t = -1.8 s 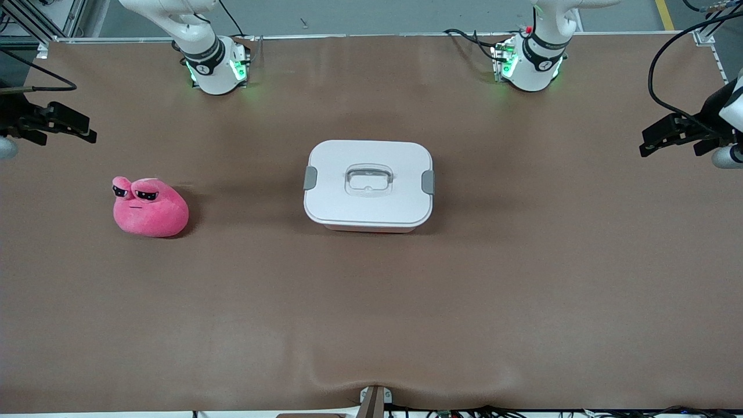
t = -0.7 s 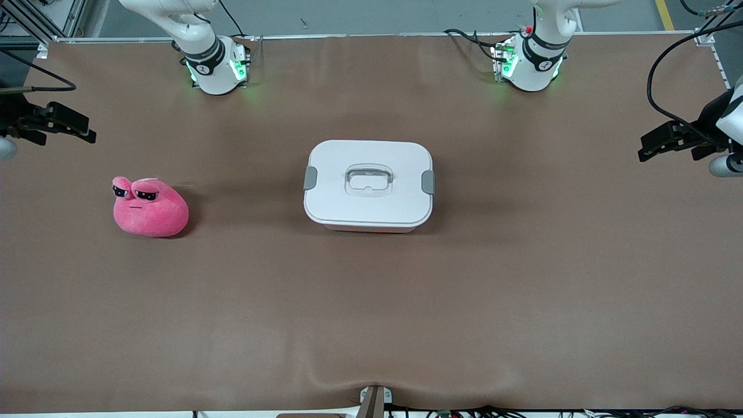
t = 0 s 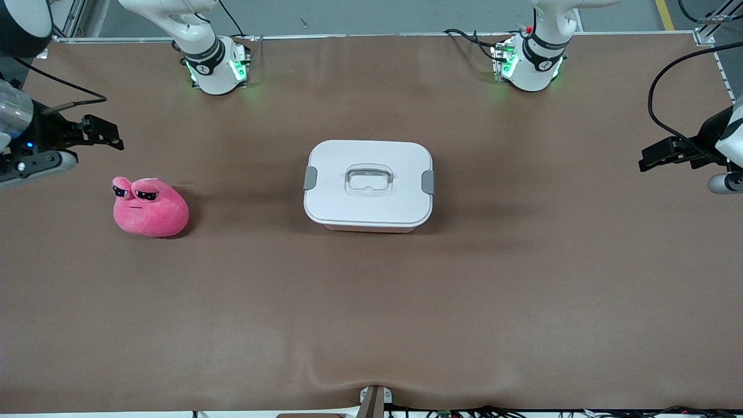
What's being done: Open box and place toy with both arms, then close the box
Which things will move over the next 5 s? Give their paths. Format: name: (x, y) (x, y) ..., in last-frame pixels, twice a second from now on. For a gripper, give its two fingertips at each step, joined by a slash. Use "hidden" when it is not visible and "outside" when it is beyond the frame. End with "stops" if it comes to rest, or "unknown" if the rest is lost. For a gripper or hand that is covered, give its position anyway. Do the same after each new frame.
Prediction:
robot's left gripper: (643, 168)/(690, 165) (629, 175)/(670, 164) (608, 187)/(641, 168) (571, 193)/(598, 166) (545, 198)/(567, 166) (515, 199)/(532, 163) (475, 199)/(487, 161) (439, 198)/(445, 161) (411, 197)/(412, 161) (391, 201)/(389, 166) (367, 198)/(367, 166)
robot's right gripper: (77, 157)/(120, 145) (102, 171)/(137, 150) (114, 186)/(139, 157) (128, 202)/(142, 169) (128, 213)/(137, 181) (133, 213)/(140, 181) (146, 208)/(150, 176) (155, 209)/(157, 177) (147, 206)/(149, 176) (146, 196)/(146, 189) (127, 201)/(128, 197)

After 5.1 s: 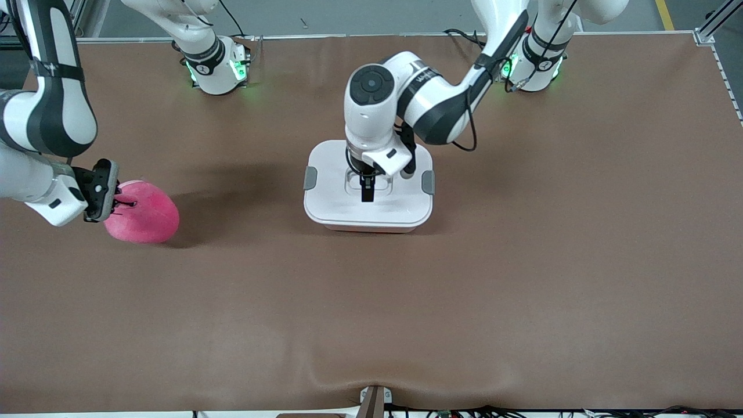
pink plush toy: (141, 211) (136, 211) (138, 210) (139, 210) (139, 211) (139, 213) (138, 214) (146, 213) (158, 204) (166, 194) (175, 185)
robot's left gripper: (365, 196)/(365, 164) (370, 190)/(369, 158) (374, 183)/(372, 152) (370, 182)/(369, 152) (367, 183)/(366, 160) (370, 180)/(369, 168) (369, 178)/(369, 169) (369, 176)/(369, 173) (369, 176)/(369, 173) (368, 175)/(368, 173) (368, 169)/(368, 167)
robot's right gripper: (123, 201)/(124, 197) (114, 203)/(116, 198) (117, 201)/(119, 197) (118, 201)/(119, 196) (118, 201)/(119, 197) (117, 203)/(119, 198) (118, 203)/(120, 198) (124, 203)/(127, 199) (139, 193)/(142, 189) (146, 186)/(150, 182) (156, 178)/(160, 175)

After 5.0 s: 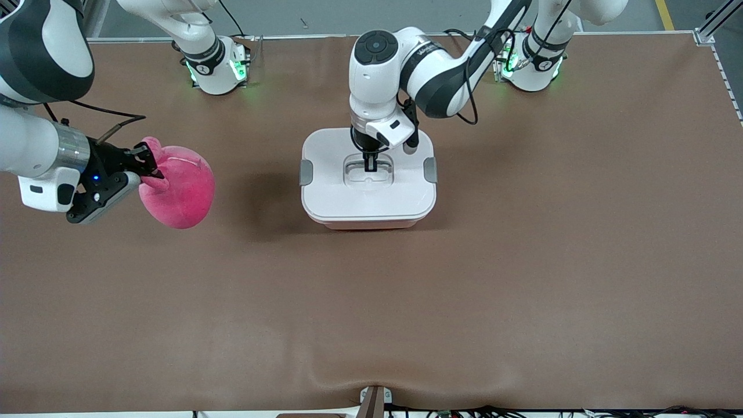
pink plush toy: (175, 185) (175, 185) (175, 186) (175, 186) (175, 186) (175, 186) (175, 186) (175, 186) (178, 184) (191, 180) (236, 161)
white box lid with grey clips: (368, 174) (408, 189) (449, 204) (495, 215) (524, 214) stops
robot's left gripper: (368, 169)/(368, 167) (400, 182)/(400, 180) (451, 198)/(451, 195) (501, 211)/(501, 208) (529, 209)/(528, 207) stops
robot's right gripper: (156, 178)/(160, 175) (156, 178)/(160, 175) (156, 178)/(160, 175) (156, 178)/(160, 175) (157, 177)/(160, 175) (157, 177)/(160, 174) (157, 177)/(160, 174) (157, 177)/(160, 174) (157, 177)/(161, 174) (171, 175)/(175, 172) (220, 152)/(225, 150)

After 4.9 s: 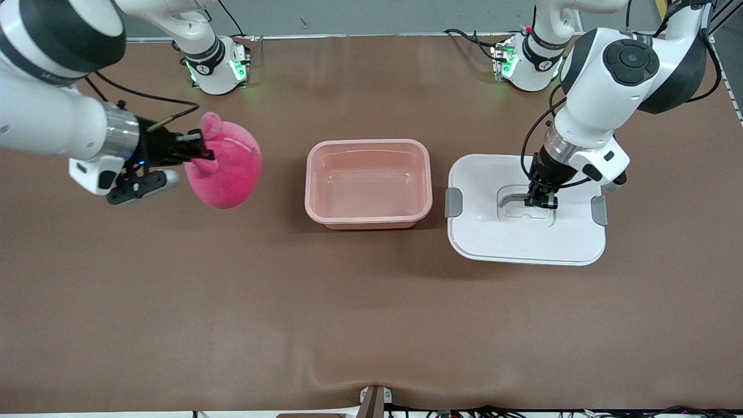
pink plush toy: (223, 163) (319, 153) (332, 163) (341, 170) (346, 177) (354, 181) (364, 184) stops
robot's right gripper: (210, 156)/(214, 154) (308, 144)/(312, 143) (330, 156)/(335, 154) (334, 161)/(338, 159) (345, 168)/(349, 166) (344, 184)/(348, 183) (362, 187)/(366, 186) (393, 185)/(397, 184) (391, 189)/(404, 185) (379, 193)/(411, 183) (309, 197)/(347, 193)

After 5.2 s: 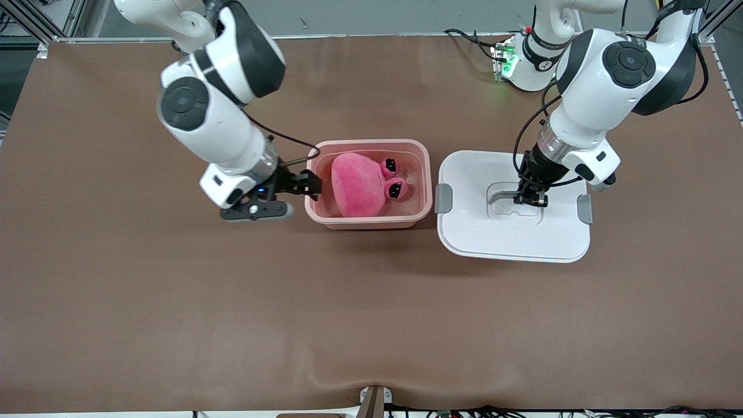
white box lid with grey clips: (514, 207) (491, 201) (467, 196) (421, 175) (402, 173) (383, 179) (371, 181) stops
robot's left gripper: (517, 202)/(517, 200) (494, 196)/(494, 194) (470, 191)/(470, 189) (424, 169)/(424, 166) (407, 169)/(407, 167) (386, 176)/(385, 173) (372, 176)/(372, 174) stops
robot's right gripper: (277, 200)/(316, 197) (201, 195)/(240, 190) (105, 190)/(147, 183) (32, 153)/(81, 146) (13, 135)/(63, 133) (18, 134)/(66, 135) stops

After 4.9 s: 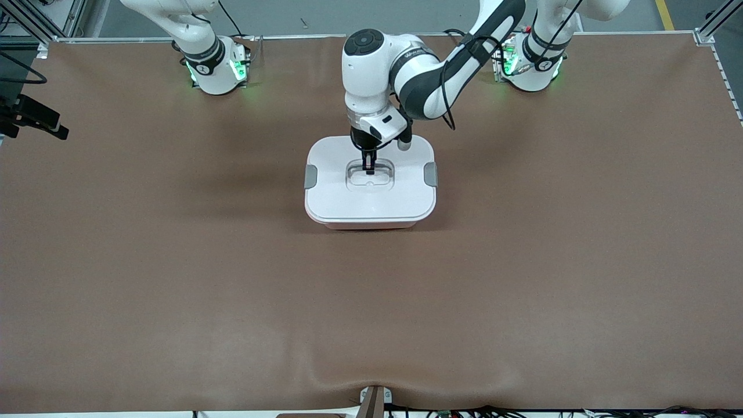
robot's left gripper: (370, 173)/(370, 171) (368, 174)/(368, 172) (368, 174)/(368, 172) (369, 175)/(369, 173) (369, 175)/(369, 173) (368, 177)/(368, 175) (368, 178)/(368, 176) (367, 183)/(368, 171) (369, 190)/(371, 164) (379, 190)/(378, 162) (415, 197)/(414, 164)
robot's right gripper: (18, 133)/(65, 135) (21, 135)/(68, 137) (35, 139)/(83, 138) (34, 141)/(82, 139) (41, 149)/(88, 148) (39, 151)/(86, 150) (39, 151)/(85, 150) (36, 149)/(82, 149) stops

